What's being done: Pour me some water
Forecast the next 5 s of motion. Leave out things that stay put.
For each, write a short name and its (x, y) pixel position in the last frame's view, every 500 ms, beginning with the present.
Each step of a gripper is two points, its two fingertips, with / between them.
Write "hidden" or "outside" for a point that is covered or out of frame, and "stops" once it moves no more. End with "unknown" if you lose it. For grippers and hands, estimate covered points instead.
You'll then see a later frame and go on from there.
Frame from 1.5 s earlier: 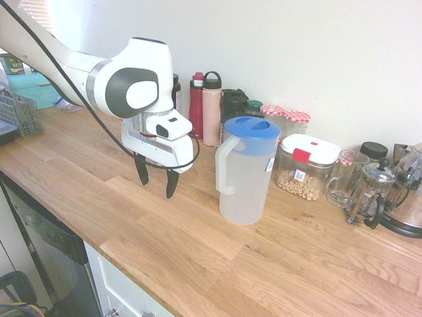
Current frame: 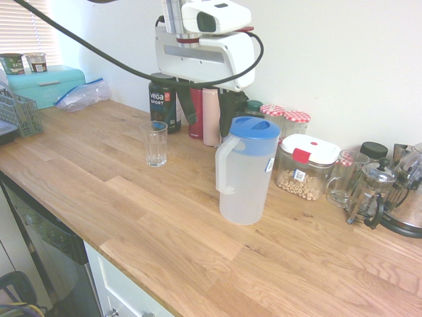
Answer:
translucent pitcher with blue lid: (246, 170) (246, 170) (246, 170) (247, 170) (247, 168) (247, 164) (224, 132) (180, 113) (171, 122) (175, 134) (170, 141)
gripper: (224, 133)/(195, 122) (239, 160)/(211, 146) (246, 165)/(218, 152) (239, 166)/(222, 158) (233, 165)/(226, 162) (232, 161)/(229, 159) (204, 123)/(201, 122) (160, 100)/(157, 99) (164, 103)/(161, 103) (170, 113)/(167, 114) (165, 116)/(162, 117)

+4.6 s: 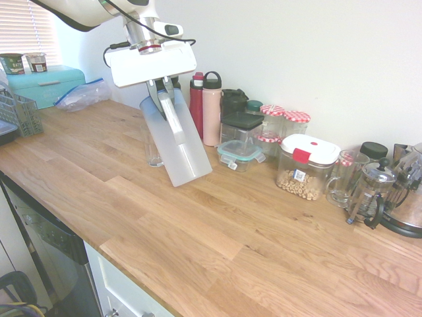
translucent pitcher with blue lid: (175, 137) (169, 142) (176, 142) (180, 139) (194, 144) (219, 155) (240, 163) (251, 166) (258, 169) stops
gripper: (171, 114)/(168, 115) (165, 116)/(162, 117) (172, 116)/(169, 117) (176, 114)/(173, 115) (178, 102)/(175, 102) (207, 120)/(203, 121) (232, 154)/(228, 153) (246, 152)/(243, 150) (239, 164)/(236, 162) (239, 165)/(236, 163) (239, 165)/(226, 157)

